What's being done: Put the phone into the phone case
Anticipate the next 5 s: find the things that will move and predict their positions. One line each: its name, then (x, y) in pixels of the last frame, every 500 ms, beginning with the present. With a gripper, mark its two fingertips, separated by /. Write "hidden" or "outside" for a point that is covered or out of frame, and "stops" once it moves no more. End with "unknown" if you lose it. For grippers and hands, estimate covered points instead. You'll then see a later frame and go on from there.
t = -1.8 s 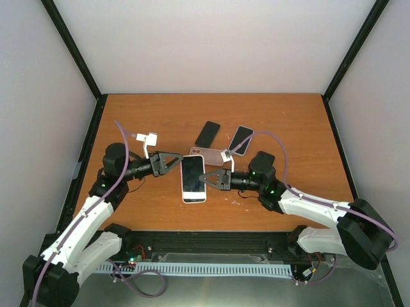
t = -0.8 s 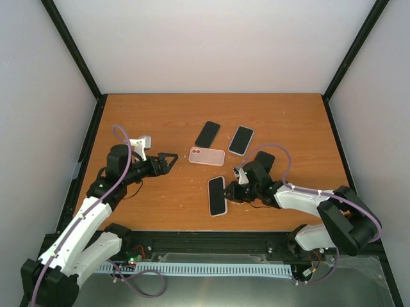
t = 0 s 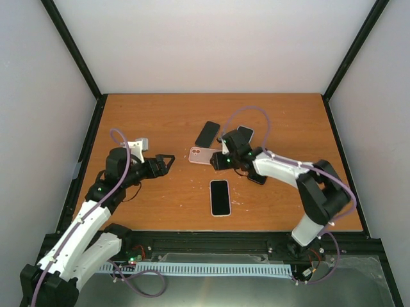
pink phone case: (207, 157) (207, 157) (206, 157) (197, 170) (194, 173) stops
black phone: (208, 134) (208, 134) (208, 134) (208, 134) (208, 134) (207, 134) (206, 134) (208, 139) (210, 142) stops
robot's left gripper: (157, 160)/(174, 157) (154, 159)/(171, 157) (153, 160)/(170, 157) (151, 160)/(169, 157) (148, 161)/(166, 156) (147, 161)/(165, 156) (147, 162)/(165, 157) (147, 162)/(165, 157) (149, 167)/(166, 160) stops
robot's right gripper: (211, 162)/(220, 161) (207, 155)/(217, 151) (205, 159)/(212, 156) (186, 177)/(193, 175) (187, 156)/(203, 156) (197, 136)/(218, 138) (198, 135)/(216, 138) (203, 143)/(218, 144) (205, 153)/(224, 153) (200, 138)/(221, 141) (206, 140)/(221, 142)

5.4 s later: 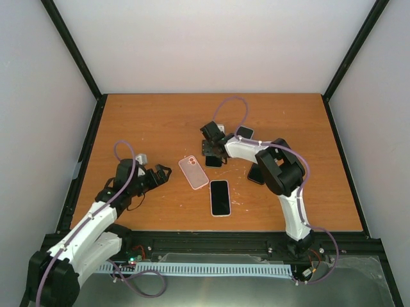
pink phone case: (193, 173) (193, 173) (193, 173) (193, 173) (194, 172) (196, 172) (196, 172) (187, 175) stops
black phone: (214, 152) (204, 157) (193, 166) (190, 170) (191, 172) (193, 173) (193, 173) (184, 175) (180, 176) stops
robot's left gripper: (154, 179)/(170, 170) (157, 179)/(170, 168) (158, 179)/(170, 168) (158, 179)/(170, 168) (158, 179)/(170, 168) (158, 181)/(171, 170) (161, 182)/(172, 172) (162, 180)/(171, 173) (166, 179)/(171, 175) (170, 175)/(172, 173) (176, 176)/(179, 173)
robot's right gripper: (206, 149)/(221, 149) (195, 154)/(209, 152) (181, 164)/(193, 161) (181, 170)/(193, 166) (182, 170)/(194, 165) (183, 169)/(198, 164) (197, 167)/(208, 165) (189, 176)/(196, 176) (191, 174)/(196, 174) (190, 172)/(193, 172) (189, 174)/(192, 174)

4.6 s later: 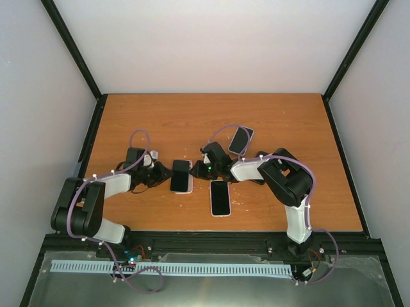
robot's left gripper: (172, 174)/(174, 173) (173, 174)/(178, 170) (169, 174)/(173, 172) (174, 176)/(177, 175) (176, 177)/(178, 175) (173, 180)/(178, 176) (175, 180)/(177, 179) (174, 181)/(176, 179) (174, 182)/(177, 180) (175, 183)/(180, 179) (171, 168)/(177, 163)
robot's right gripper: (190, 173)/(193, 173) (190, 174)/(192, 174) (189, 176)/(192, 177) (189, 176)/(192, 177) (189, 176)/(192, 176) (188, 177)/(193, 178) (186, 177)/(191, 179) (184, 175)/(189, 177) (181, 177)/(185, 181) (185, 181)/(186, 182) (189, 172)/(190, 173)

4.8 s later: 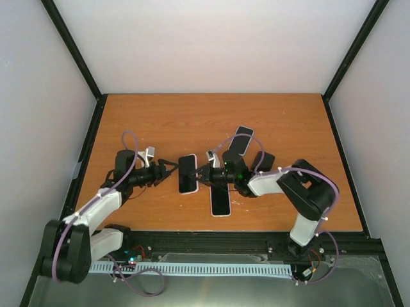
pink phone case: (188, 174) (187, 174) (186, 175) (186, 177) (184, 165) (183, 156) (184, 158) (185, 159) (183, 161) (184, 166) (184, 170)
black phone: (188, 174) (186, 174) (185, 175) (185, 177) (184, 165) (183, 156) (184, 158) (185, 159) (183, 161) (184, 166) (184, 170)
robot's left gripper: (171, 173)/(178, 166) (173, 162)/(175, 161) (173, 162)/(172, 162) (173, 163)/(173, 162) (175, 164)/(175, 162) (177, 170)/(177, 169) (177, 170)/(178, 170) (178, 171)/(178, 170) (178, 172)/(179, 170) (180, 175)/(181, 173) (174, 179)/(182, 171)
robot's right gripper: (189, 176)/(190, 176) (190, 171)/(191, 171) (188, 178)/(188, 178) (188, 178)/(188, 178) (188, 166)/(188, 167) (184, 157)/(185, 158) (186, 159)/(187, 160) (193, 156)/(198, 162) (208, 158)/(222, 160) (214, 161)/(231, 163) (218, 162)/(236, 163)

